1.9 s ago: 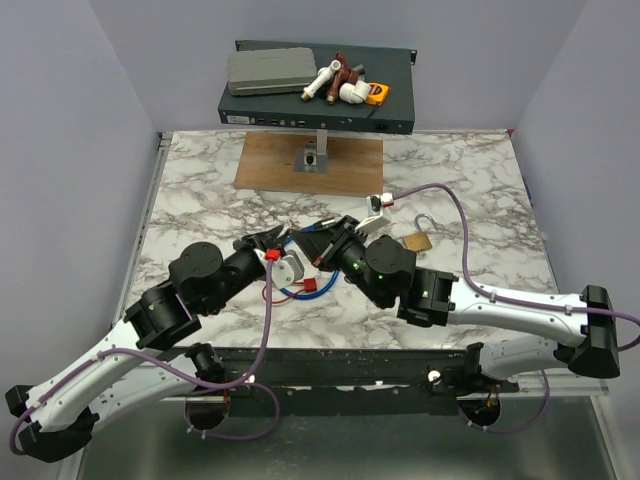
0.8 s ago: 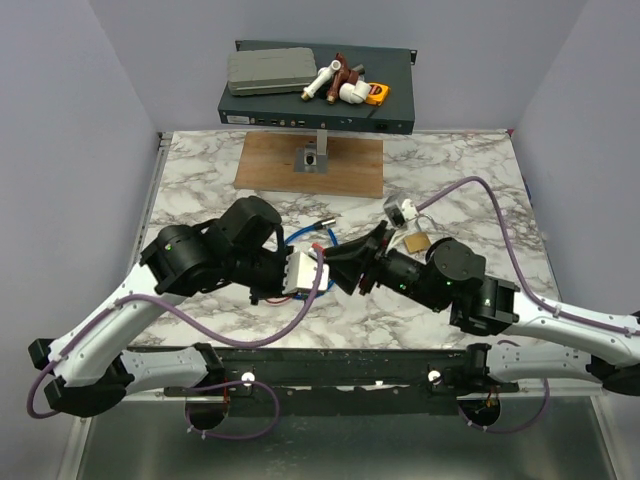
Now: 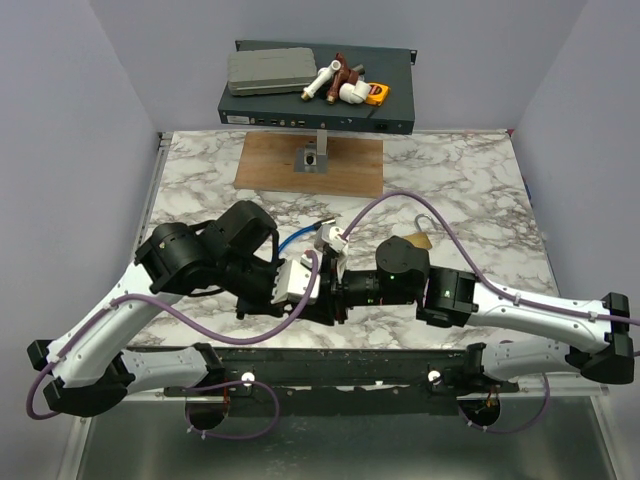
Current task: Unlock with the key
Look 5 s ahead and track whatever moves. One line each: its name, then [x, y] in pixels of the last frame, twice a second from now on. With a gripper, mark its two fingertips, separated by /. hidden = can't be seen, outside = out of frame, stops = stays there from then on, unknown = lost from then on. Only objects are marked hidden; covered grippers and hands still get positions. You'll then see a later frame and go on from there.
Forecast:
small metal key: hidden hidden hidden [293, 313] [295, 310] [298, 307] [297, 303] [298, 301] [300, 300] [302, 298] [331, 299]
robot's left gripper: [283, 316]/[283, 317] [283, 315]/[282, 316] [285, 312]/[285, 313] [283, 311]/[283, 313] [284, 305]/[284, 308] [281, 285]/[280, 316] [285, 306]/[285, 308] [284, 307]/[284, 308] [284, 310]/[283, 311] [284, 306]/[282, 318] [282, 276]/[282, 319]
robot's right gripper: [289, 312]/[290, 304] [285, 309]/[286, 305] [290, 303]/[290, 303] [289, 304]/[289, 304] [292, 305]/[292, 305] [300, 300]/[300, 299] [297, 296]/[297, 296] [294, 300]/[295, 298] [295, 300]/[295, 300] [301, 292]/[301, 291] [336, 294]/[336, 294]

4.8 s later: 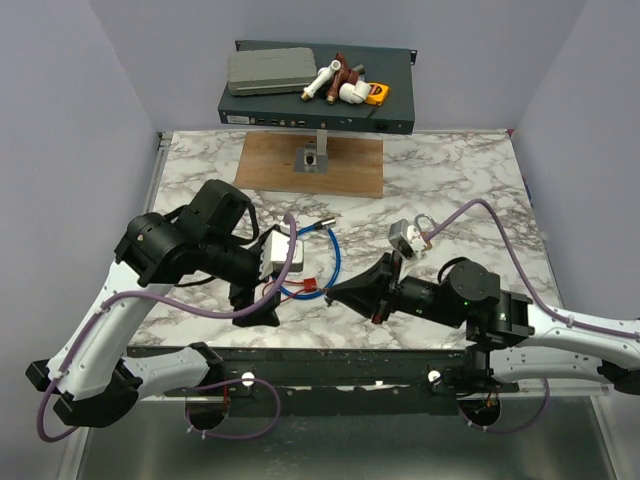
small metal key: [327, 296] [338, 304] [347, 297] [353, 295] [361, 295] stops
robot's left gripper: [283, 278]/[280, 324] [283, 272]/[286, 314] [278, 260]/[291, 289] [281, 251]/[299, 277] [291, 254]/[308, 279] [301, 268]/[313, 295] [304, 274]/[312, 291] [304, 275]/[308, 283] [301, 268]/[305, 275] [305, 292]/[307, 299] [304, 292]/[310, 312]
robot's right gripper: [327, 289]/[327, 289] [341, 299]/[341, 298] [350, 291]/[350, 291] [358, 288]/[358, 288] [365, 290]/[365, 290] stops

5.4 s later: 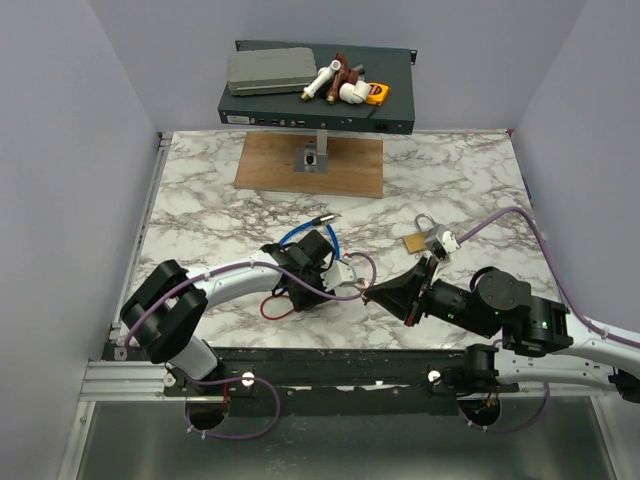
red padlock with cable loop: [287, 305] [287, 308] [287, 310] [287, 310] [261, 311] [237, 314] [246, 316] [254, 316] [256, 312] [267, 312] [273, 319]
small metal key: [363, 294] [363, 293] [364, 293] [366, 292] [374, 279] [379, 268] [362, 278] [348, 286] [348, 286] [344, 284] [344, 297]
robot's left gripper: [304, 293]/[308, 308] [305, 296]/[308, 312] [308, 308]/[308, 323] [309, 308]/[309, 325] [303, 311]/[302, 322] [258, 312]/[254, 326] [263, 326]/[257, 341] [267, 323]/[261, 338] [268, 321]/[263, 334] [279, 315]/[272, 329] [295, 301]/[293, 313]
robot's right gripper: [365, 288]/[365, 288] [365, 288]/[365, 288] [366, 288]/[366, 288] [368, 287]/[368, 287] [374, 276]/[374, 276] [384, 263]/[384, 263] [359, 276]/[359, 276] [351, 281]/[351, 281] [350, 282]/[350, 282] [346, 277]/[346, 277] [345, 291]/[345, 291]

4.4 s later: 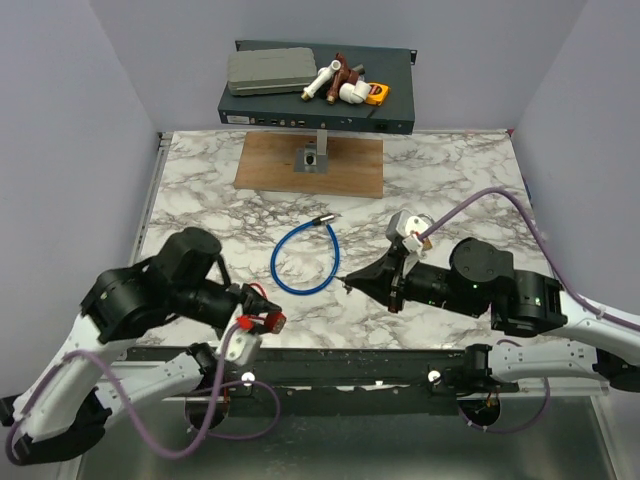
red padlock with cable loop: [266, 311] [272, 318] [275, 323] [276, 326] [277, 329] [277, 329] [276, 330] stops
small metal key: [344, 282] [344, 295] hidden hidden hidden [309, 320] stops
robot's left gripper: [281, 314]/[274, 328] [295, 303]/[293, 314] [297, 315]/[294, 325] [299, 320]/[297, 329] [299, 321]/[297, 331] [299, 321]/[297, 331] [298, 322]/[296, 332] [298, 323]/[295, 332] [298, 323]/[295, 333] stops
robot's right gripper: [345, 277]/[345, 277] [345, 292]/[345, 292] [329, 307]/[329, 307] [325, 306]/[325, 306] [321, 307]/[321, 307] [317, 313]/[317, 313] [314, 315]/[314, 315] [316, 318]/[316, 318] [314, 317]/[314, 317] stops

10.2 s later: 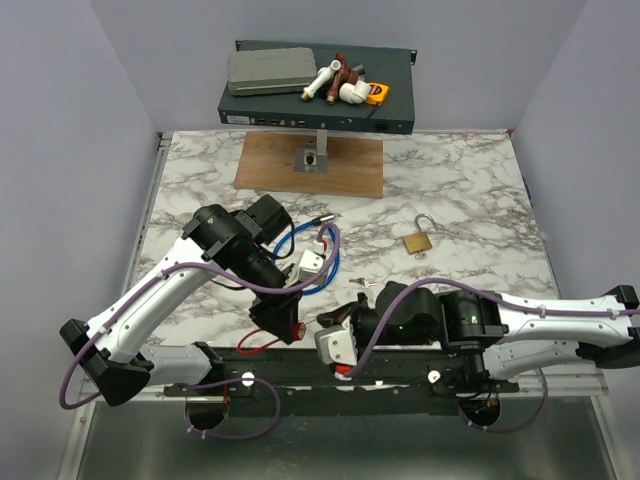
red padlock with cable loop: [273, 337] [271, 305] [277, 287] stops
small metal key: [313, 321] [339, 340] [339, 339] [321, 334] [296, 322] [295, 320] [293, 319] [291, 318] stops
robot's left gripper: [296, 331]/[293, 342] [291, 296]/[292, 305] [293, 274]/[298, 292] [298, 261]/[296, 300] [294, 299]/[286, 333] [292, 311]/[289, 321] [292, 309]/[292, 310] stops
robot's right gripper: [317, 317]/[317, 317] [343, 339]/[343, 339] [343, 335]/[343, 335] [321, 329]/[321, 329] [294, 317]/[294, 317] [295, 311]/[295, 311] [293, 312]/[293, 312] [293, 315]/[298, 304] [298, 308]/[307, 291] [289, 313]/[295, 292] [286, 315]/[292, 298]

